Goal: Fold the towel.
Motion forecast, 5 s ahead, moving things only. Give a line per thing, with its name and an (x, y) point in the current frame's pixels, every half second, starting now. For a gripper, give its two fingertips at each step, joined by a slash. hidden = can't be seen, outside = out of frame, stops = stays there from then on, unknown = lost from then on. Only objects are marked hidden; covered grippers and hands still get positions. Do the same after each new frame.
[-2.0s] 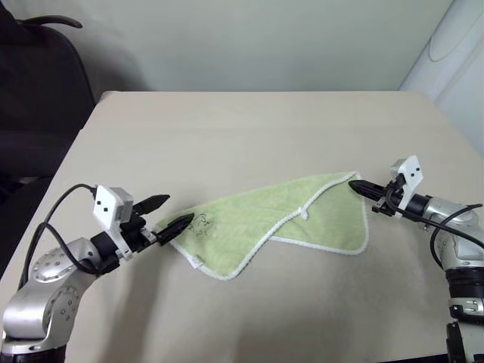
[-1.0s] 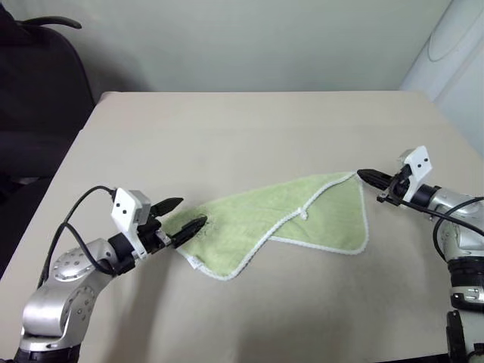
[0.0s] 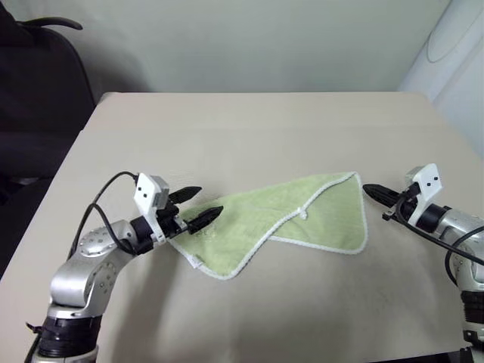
light green towel: (271, 219) (271, 219) (271, 219) (271, 219) (271, 219) (271, 219) (270, 221) (270, 221) (278, 209) (271, 102) (266, 174)
left gripper: (202, 188)/(224, 206) (197, 190)/(219, 209) (196, 197)/(219, 216) (198, 197)/(219, 219) (203, 222)/(213, 256) (218, 252)/(212, 294) (234, 262)/(229, 296) (228, 271)/(228, 276) (224, 172)/(225, 175) (166, 34)/(168, 37) (175, 156)/(176, 159)
right gripper: (362, 188)/(364, 185) (346, 165)/(358, 153) (349, 181)/(357, 158) (346, 181)/(354, 168) (347, 179)/(350, 175) (349, 181)/(351, 178) (354, 188)/(355, 185) (353, 188)/(355, 185) (365, 170)/(367, 168) (403, 82)/(405, 78) (386, 188)/(388, 185)

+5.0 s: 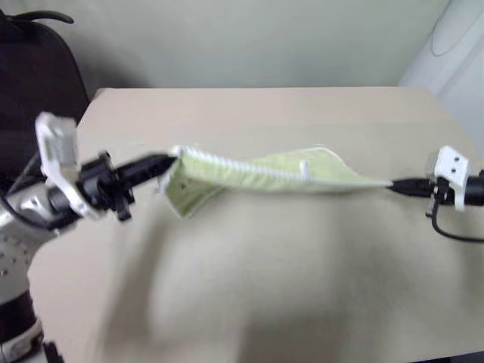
light green towel: (266, 174) (262, 183) (257, 191) (253, 198) (253, 198) (252, 198) (248, 199) (244, 199) (271, 194) (284, 189) (267, 196)
left gripper: (175, 156)/(176, 159) (174, 171)/(175, 174) (172, 186)/(173, 189) (172, 199)/(174, 201) (146, 207)/(171, 209) (153, 182)/(181, 190) (198, 182)/(222, 200) (204, 185)/(228, 203) (202, 188)/(227, 205) stops
right gripper: (386, 188)/(388, 185) (365, 177)/(367, 174) (344, 167)/(346, 164) (326, 159)/(330, 155) (338, 144)/(354, 142) (347, 167)/(352, 169) (338, 175)/(348, 191) (324, 163)/(334, 179) (356, 165)/(359, 169) (353, 157)/(355, 155) (312, 189)/(316, 177)

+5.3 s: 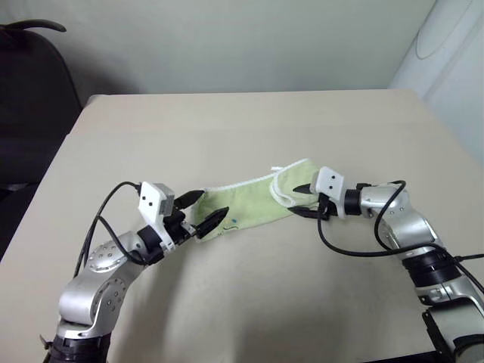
light green towel: (257, 200) (257, 200) (257, 200) (262, 200) (258, 197) (251, 194) (254, 190) (267, 193) (271, 194) stops
left gripper: (205, 191)/(229, 207) (189, 195)/(210, 199) (197, 230)/(206, 227) (211, 224)/(218, 215) (209, 206)/(215, 199) (203, 189)/(206, 184) (225, 174)/(227, 172) (280, 196)/(282, 197) (264, 178)/(274, 182) (250, 181)/(258, 184) (239, 177)/(242, 177)
right gripper: (287, 208)/(293, 190) (294, 184)/(297, 177) (287, 186)/(288, 184) (293, 167)/(295, 164) (298, 160)/(300, 157) (301, 158)/(303, 156) (304, 156)/(306, 154) (325, 157)/(326, 155) (328, 152)/(330, 149) (299, 176)/(301, 173) (294, 183)/(296, 180)

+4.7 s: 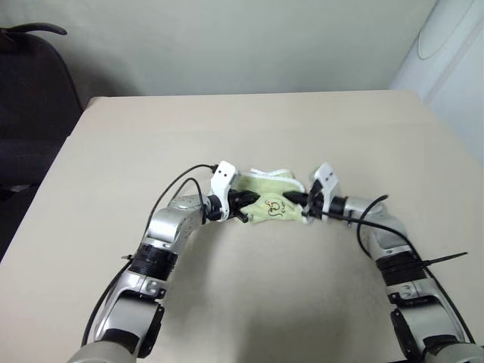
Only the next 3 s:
light green towel: (271, 197) (273, 197) (278, 197) (289, 198) (295, 200) (245, 159) (123, 169)
left gripper: (258, 195)/(260, 197) (226, 166)/(229, 164) (243, 199)/(247, 196) (275, 197)/(280, 194) (277, 203)/(279, 202) (229, 157)/(231, 156) (126, 181)/(128, 180)
right gripper: (282, 194)/(284, 192) (302, 175)/(304, 172) (304, 168)/(306, 166) (306, 169)/(307, 166) (306, 168)/(307, 166) (316, 157)/(318, 154) (317, 158)/(319, 156)

